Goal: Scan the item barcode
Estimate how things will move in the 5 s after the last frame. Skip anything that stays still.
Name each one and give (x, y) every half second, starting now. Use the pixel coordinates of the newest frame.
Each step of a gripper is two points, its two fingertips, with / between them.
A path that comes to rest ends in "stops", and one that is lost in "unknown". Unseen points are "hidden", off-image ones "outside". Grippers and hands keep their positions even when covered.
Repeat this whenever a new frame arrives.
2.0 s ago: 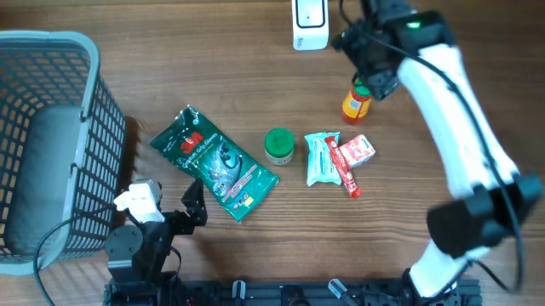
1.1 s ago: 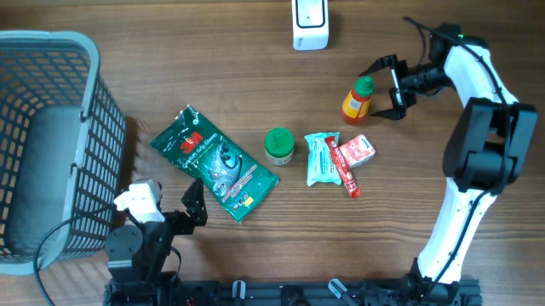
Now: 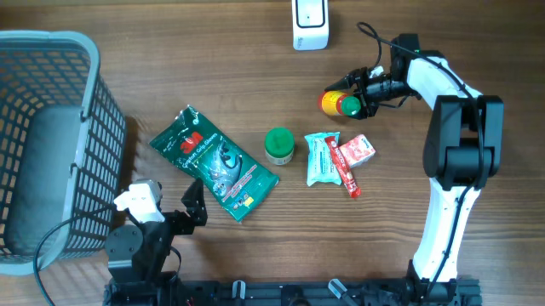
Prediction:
red and yellow sauce bottle with green cap: (338, 104) (351, 96) (364, 89) (368, 74) (332, 32) (312, 13) (406, 43) (527, 87) (543, 100) hidden (543, 100)
robot's right gripper: (327, 91)/(334, 111) (333, 100)/(340, 121) (364, 109)/(371, 130) (376, 56)/(381, 80) outside/(367, 2) outside (395, 2)/(402, 24) outside outside (422, 90)/(449, 120) (350, 150)/(368, 172)

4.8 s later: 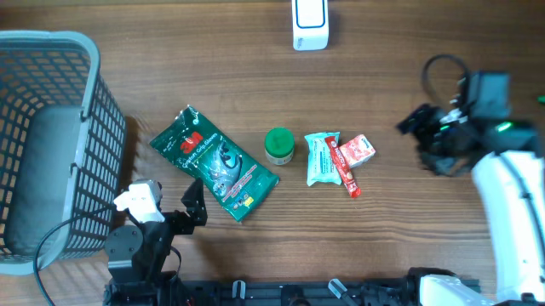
small pink tissue pack: (357, 150) (357, 150) (345, 148) (333, 145) (318, 151) (296, 176) (292, 137) (312, 81) (350, 30) hidden hidden
robot's right gripper: (395, 128)/(415, 154) (347, 154)/(360, 173) (356, 156)/(356, 157) (327, 146)/(327, 146) (325, 147)/(325, 146) (297, 206)/(297, 206) (302, 139)/(302, 138) (316, 87)/(316, 86) (358, 36)/(359, 35) (328, 9)/(328, 8) (393, 14)/(394, 13)

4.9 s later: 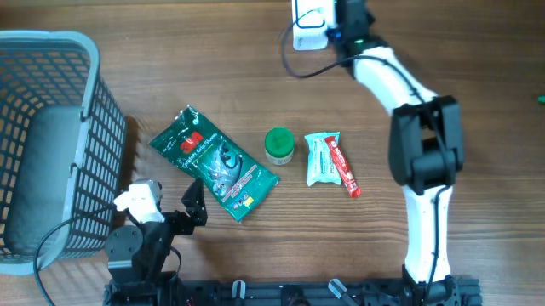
red coffee stick sachet: (342, 167) (342, 167) (342, 167) (342, 167) (342, 167) (342, 167) (342, 167) (342, 167) (343, 165) (338, 164) (331, 166)
robot's right gripper: (354, 12)/(355, 11) (533, 80)/(535, 80) (539, 44)/outside (402, 58)/(450, 78) (316, 155)/(355, 157) (322, 147)/(346, 149) (329, 142)/(359, 143) (319, 134)/(347, 135) (326, 143)/(341, 145) (327, 141)/(327, 141) (322, 140)/(322, 140)

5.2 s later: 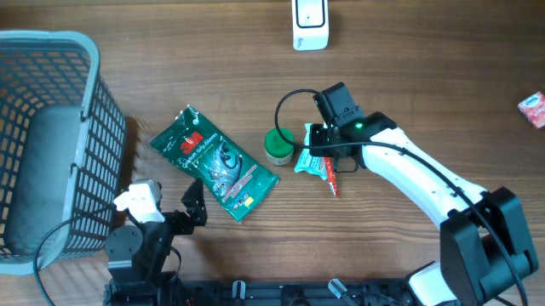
red coffee stick sachet: (330, 167) (333, 175) (335, 183) (326, 186) (298, 181) (293, 170) (305, 170) (320, 173) (336, 176) (334, 171) (333, 171)
light teal wipes packet: (315, 152) (315, 157) (314, 161) stops
robot's right gripper: (321, 142)/(321, 142) (327, 160)/(331, 160) (343, 172)/(360, 177) (330, 167)/(331, 168) (299, 161)/(300, 161) (298, 146)/(298, 146) (328, 155)/(328, 155) (342, 154)/(349, 157) (342, 149)/(357, 153) (339, 152)/(354, 157) (331, 155)/(346, 159)

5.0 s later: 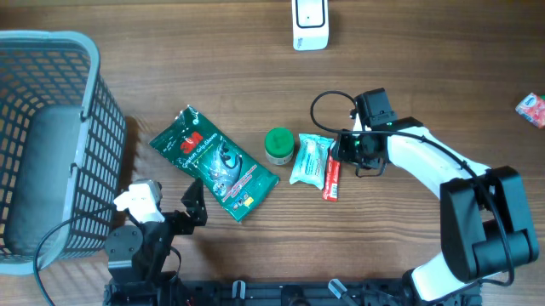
red coffee stick sachet: (333, 171) (339, 176) (346, 181) (345, 196) (325, 189) (315, 123) hidden hidden hidden hidden (542, 134)
robot's right gripper: (331, 155)/(346, 159) (331, 158)/(331, 158) (362, 168)/(363, 169) (366, 192)/(366, 192) (333, 191)/(333, 191) (336, 108)/(336, 109) (322, 20)/(322, 20) outside outside outside outside

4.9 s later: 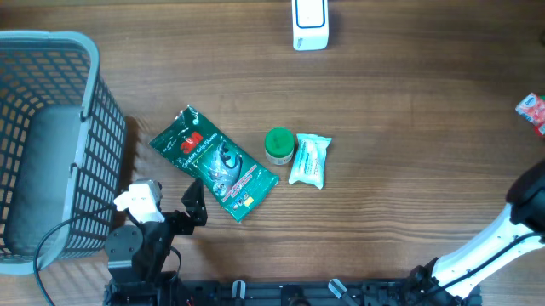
red coffee stick sachet: (542, 130) (542, 150) stops
small jar with green lid: (279, 146) (279, 146) (279, 146) (279, 146) (279, 146) (280, 147) (288, 153) (316, 177) (330, 206) hidden hidden
robot's right gripper: outside outside (330, 67)/(366, 87) (255, 148)/(293, 139) (257, 145)/(293, 136) (262, 149)/(289, 142) (276, 133)/(301, 132) (295, 153)/(320, 157) (316, 208)/(341, 211) (308, 200)/(332, 208) (321, 175)/(345, 180)

